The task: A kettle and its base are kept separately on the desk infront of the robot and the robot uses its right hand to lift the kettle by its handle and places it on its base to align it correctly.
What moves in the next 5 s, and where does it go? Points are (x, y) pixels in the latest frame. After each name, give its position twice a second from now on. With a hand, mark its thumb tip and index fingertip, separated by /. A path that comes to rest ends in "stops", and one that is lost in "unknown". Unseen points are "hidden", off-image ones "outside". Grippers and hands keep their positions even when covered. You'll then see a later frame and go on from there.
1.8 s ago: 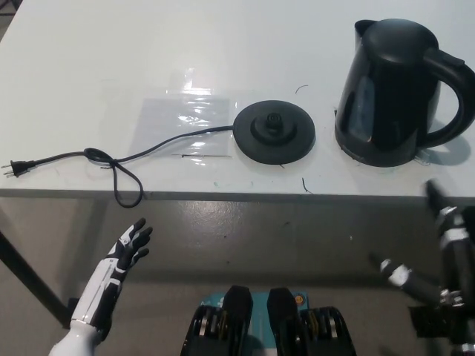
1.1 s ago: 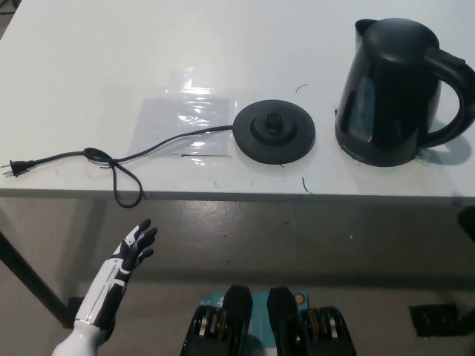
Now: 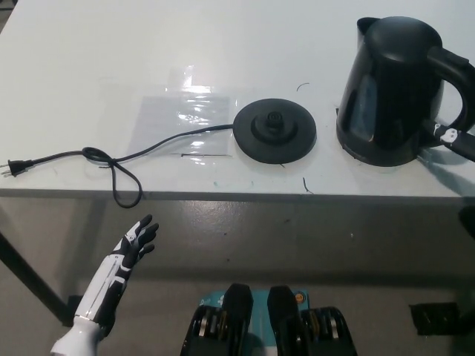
black electric kettle: (398, 93) (398, 93) (398, 93) (397, 92) (397, 91) (395, 90) (388, 66) (364, 62) (324, 60) (296, 64) (291, 71)
right robot hand: (424, 123)/(474, 65) (434, 122)/(474, 65) (435, 101)/(474, 51) (438, 87)/(474, 48) (451, 83)/(474, 47) (456, 76)/(469, 45) (449, 54)/(474, 19) (421, 54)/(456, 17) (383, 44)/(407, 7) (356, 40)/(370, 5) (346, 45)/(359, 11)

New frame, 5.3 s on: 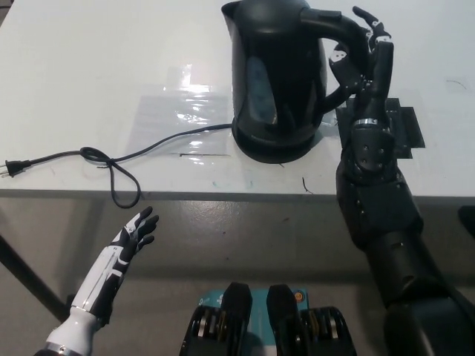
black electric kettle: (288, 70) (276, 67) (272, 71) (284, 72) (297, 71) (294, 74) (281, 81) stops
right robot hand: (341, 44)/(354, 9) (327, 41)/(332, 9) (320, 45)/(328, 12) (335, 49)/(345, 15) (353, 53)/(364, 19) (350, 58)/(362, 26) (336, 65)/(349, 32) (332, 67)/(351, 33) (318, 76)/(356, 39) (316, 73)/(350, 36) (335, 44)/(384, 0)

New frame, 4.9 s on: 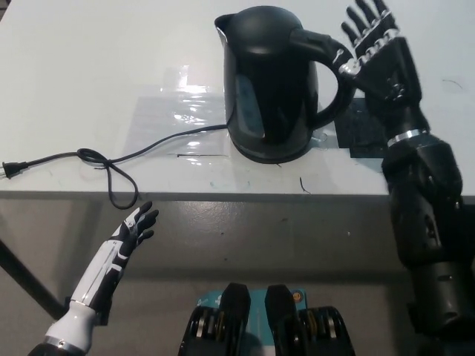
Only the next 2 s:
left robot hand: (157, 212)/(151, 203) (157, 213)/(151, 204) (157, 217)/(150, 208) (156, 222)/(148, 213) (154, 224)/(147, 215)
right robot hand: (329, 42)/(374, 0) (358, 49)/(424, 0) (397, 124)/(465, 61) (413, 246)/(461, 173) (387, 284)/(440, 205)

